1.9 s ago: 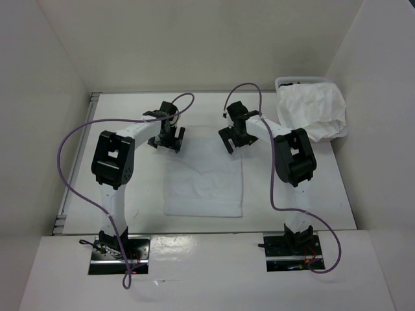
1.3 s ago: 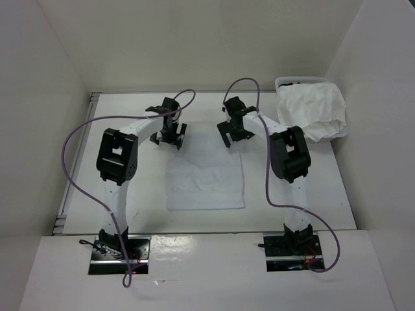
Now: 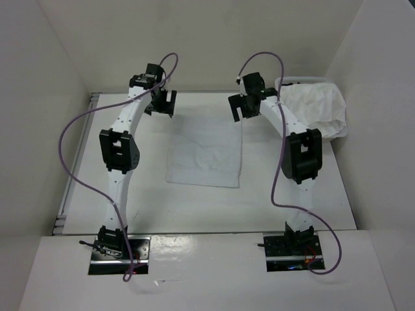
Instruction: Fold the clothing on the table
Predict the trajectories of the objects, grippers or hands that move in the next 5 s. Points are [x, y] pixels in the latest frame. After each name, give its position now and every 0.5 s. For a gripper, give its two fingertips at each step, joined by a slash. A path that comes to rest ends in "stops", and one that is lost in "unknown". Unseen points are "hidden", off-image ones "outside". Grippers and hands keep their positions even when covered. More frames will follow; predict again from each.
robot's left gripper: [153, 114]/[172, 116] [155, 159]/[170, 163] [159, 176]/[171, 178] [162, 183]/[172, 183] [165, 183]/[174, 182] [165, 182]/[173, 181] [163, 179]/[170, 178] [162, 178]/[169, 177] [162, 177]/[169, 176] [161, 176]/[168, 176] [163, 175]/[164, 175]
robot's right gripper: [236, 120]/[254, 114] [245, 152]/[254, 145] [240, 170]/[250, 162] [234, 179]/[245, 172] [233, 175]/[244, 170] [230, 180]/[239, 175] [229, 182]/[237, 176] [232, 189]/[240, 182] [229, 191]/[236, 184] [229, 192]/[235, 186] [233, 186]/[233, 185]

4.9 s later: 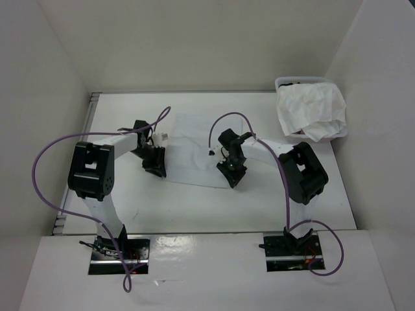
white cloth garment: [205, 151] [205, 151] [204, 149] [205, 144] [206, 138] [208, 134] [208, 132] [210, 129] stops
robot's left gripper: [162, 176]/[166, 176] [164, 175]/[164, 175] [161, 170]/[161, 170] [161, 158]/[161, 158] [168, 137]/[168, 137] [171, 122]/[171, 122] [173, 125]/[173, 125] [175, 116]/[175, 116] [170, 110]/[178, 111] [166, 95]/[180, 97] [162, 118]/[178, 117]
robot's right gripper: [232, 187]/[234, 185] [233, 185]/[233, 185] [233, 179]/[233, 179] [232, 174]/[232, 174] [243, 148]/[243, 148] [242, 136]/[242, 136] [242, 138]/[242, 138] [243, 128]/[243, 128] [237, 128]/[254, 120] [239, 106]/[257, 100] [239, 124]/[256, 117]

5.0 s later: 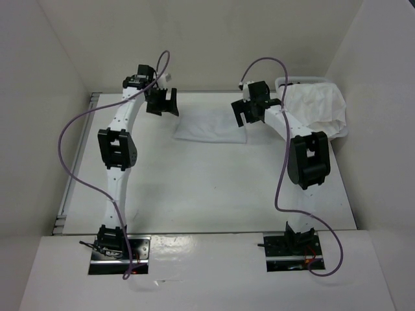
robot's left gripper: [162, 114]/[178, 115] [148, 135]/[164, 134] [146, 133]/[162, 133] [145, 136]/[161, 136] [143, 137]/[158, 137] [143, 137]/[158, 137] [142, 137]/[157, 137] stops
robot's right gripper: [239, 123]/[257, 116] [242, 133]/[258, 129] [245, 135]/[258, 135] [237, 128]/[250, 127] [229, 130]/[242, 128] [232, 130]/[245, 128] [235, 130]/[247, 128] [237, 131]/[248, 129] [237, 130]/[242, 129] [239, 130]/[239, 130] [247, 120]/[247, 120]

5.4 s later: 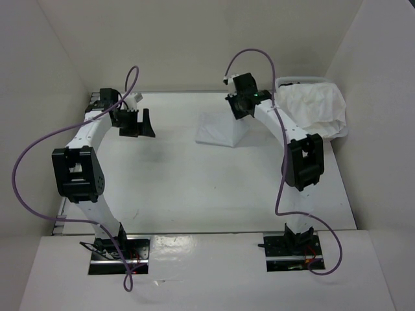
white cloth garment: [222, 128] [215, 130] [210, 130] [205, 130] [204, 130] [204, 130] [204, 130] [204, 130] [203, 128] stops
robot's left gripper: [139, 136]/[155, 135] [137, 136]/[153, 136] [135, 138]/[151, 138] [135, 140]/[151, 139] [135, 141]/[150, 141] stops
robot's right gripper: [237, 115]/[237, 115] [214, 124]/[214, 124] [205, 123]/[205, 123] [190, 127]/[202, 119] [185, 125]/[200, 115] [193, 122]/[206, 113] [198, 147]/[210, 138] [197, 136]/[205, 130] [193, 123]/[193, 123] [183, 134]/[193, 126] [180, 137]/[193, 126]

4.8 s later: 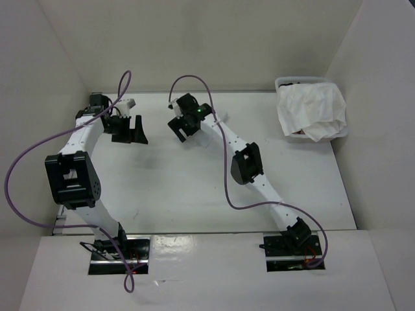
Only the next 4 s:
white cloth garment: [203, 125] [203, 125] [203, 125] [203, 125] [203, 125] [199, 130] [204, 143] [207, 150] [207, 150]
robot's left gripper: [132, 142]/[147, 142] [131, 139]/[147, 140] [131, 140]/[147, 141] [131, 140]/[147, 141] [131, 141]/[147, 142] [131, 141]/[147, 142] [131, 142]/[147, 143] [128, 139]/[145, 140] [121, 137]/[140, 140]
robot's right gripper: [180, 141]/[193, 130] [180, 107]/[196, 94] [197, 122]/[212, 112] [195, 122]/[210, 112] [195, 132]/[209, 122] [191, 137]/[204, 127] [194, 155]/[207, 144] [201, 154]/[215, 142] [246, 120]/[267, 116]

